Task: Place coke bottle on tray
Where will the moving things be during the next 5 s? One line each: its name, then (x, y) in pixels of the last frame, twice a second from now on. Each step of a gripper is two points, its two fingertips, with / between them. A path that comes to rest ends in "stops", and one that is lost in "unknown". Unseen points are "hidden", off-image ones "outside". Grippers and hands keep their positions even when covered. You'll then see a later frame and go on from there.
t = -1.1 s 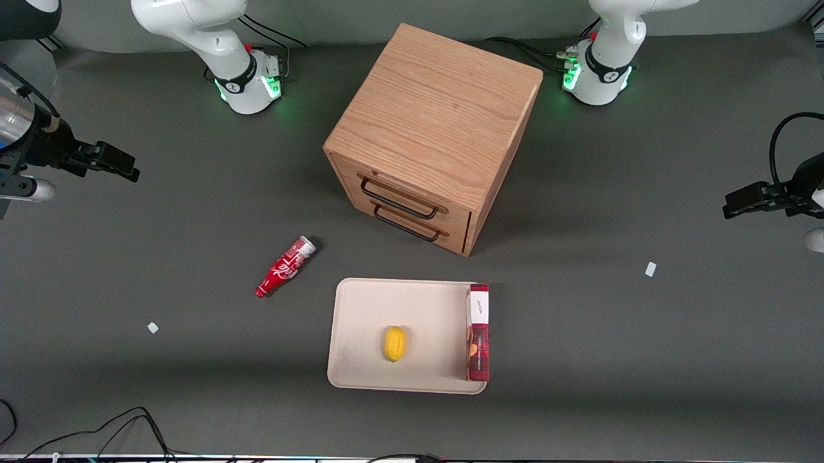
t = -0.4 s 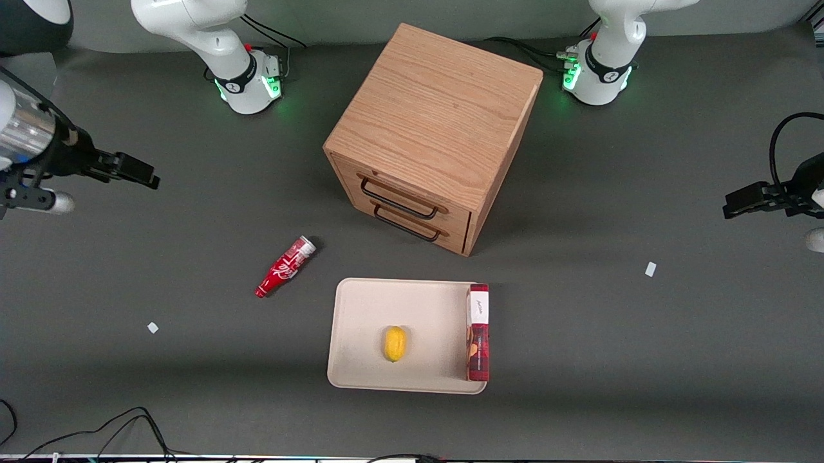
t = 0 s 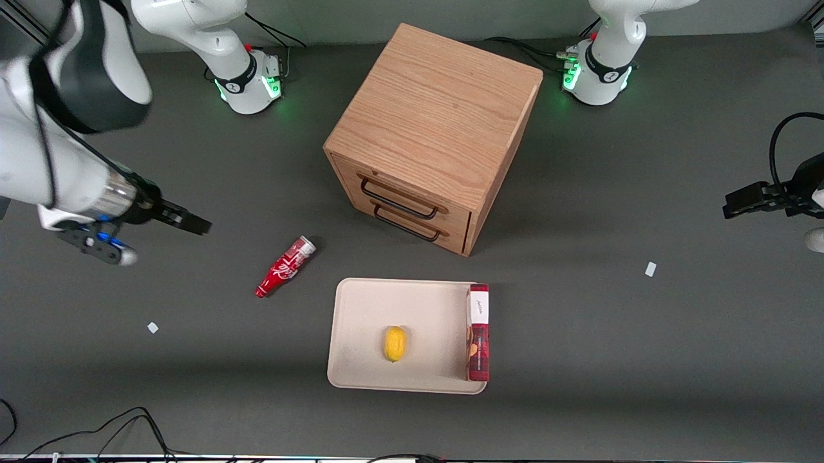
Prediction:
red coke bottle: (286, 266) (286, 266) (286, 266) (286, 266) (286, 266) (282, 267) (260, 269) (241, 286) (259, 319) (311, 342) (339, 345)
gripper: (173, 211)/(209, 228) (242, 233)/(269, 255) (267, 250)/(291, 272) (275, 254)/(297, 276) (281, 258)/(298, 275) (283, 262)/(296, 275) (258, 261)/(275, 272) (223, 272)/(246, 278) (254, 324)/(279, 323) (310, 348)/(332, 346) (339, 341)/(359, 340)

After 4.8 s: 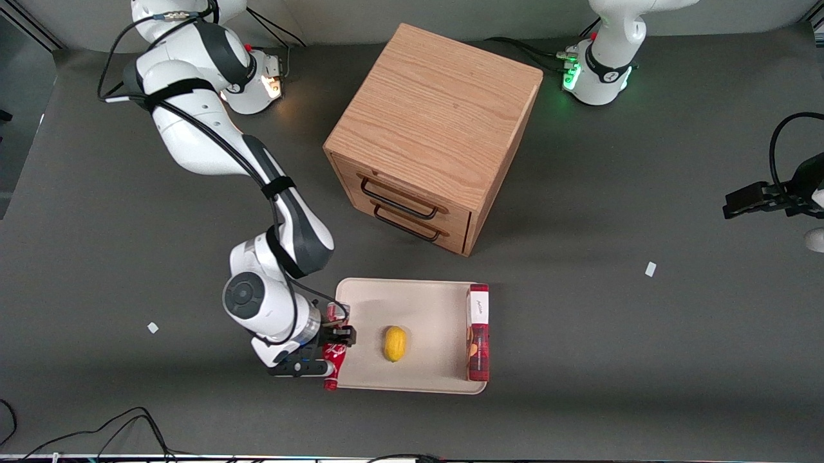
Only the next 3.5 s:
red coke bottle: (335, 345) (345, 345) (352, 343) stops
gripper: (330, 344)/(351, 344) (341, 342)/(361, 341) (338, 343)/(368, 343) (336, 344)/(369, 344) (336, 345)/(369, 345) (330, 349)/(365, 349) (270, 327)/(308, 327) (175, 252)/(217, 251)

